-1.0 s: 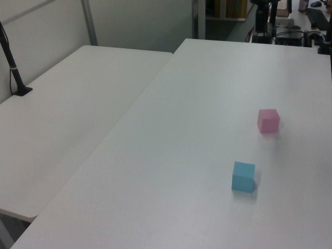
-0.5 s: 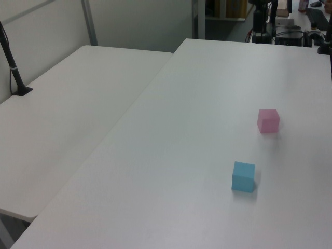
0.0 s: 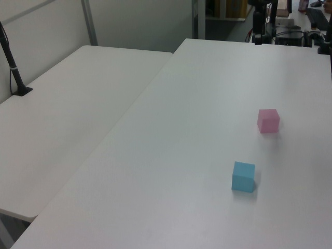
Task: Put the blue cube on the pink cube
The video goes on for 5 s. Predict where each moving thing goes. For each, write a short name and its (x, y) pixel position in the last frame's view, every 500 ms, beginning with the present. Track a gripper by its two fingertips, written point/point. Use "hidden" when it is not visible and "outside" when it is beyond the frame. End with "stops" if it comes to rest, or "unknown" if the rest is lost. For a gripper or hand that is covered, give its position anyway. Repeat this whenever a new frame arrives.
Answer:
blue cube: (243, 177) (243, 177) (243, 177) (243, 177) (243, 177) (242, 135) (256, 86) (265, 91) (270, 101) (273, 104) (274, 106)
gripper: (262, 36)/(259, 46) (235, 78)/(234, 89) (240, 125)/(241, 142) (250, 159)/(251, 181) (244, 172)/(242, 192) (242, 131)/(241, 143) (256, 87)/(257, 96) (266, 92)/(266, 100) (270, 101)/(271, 110) (272, 100)/(274, 112) (270, 88)/(270, 102)

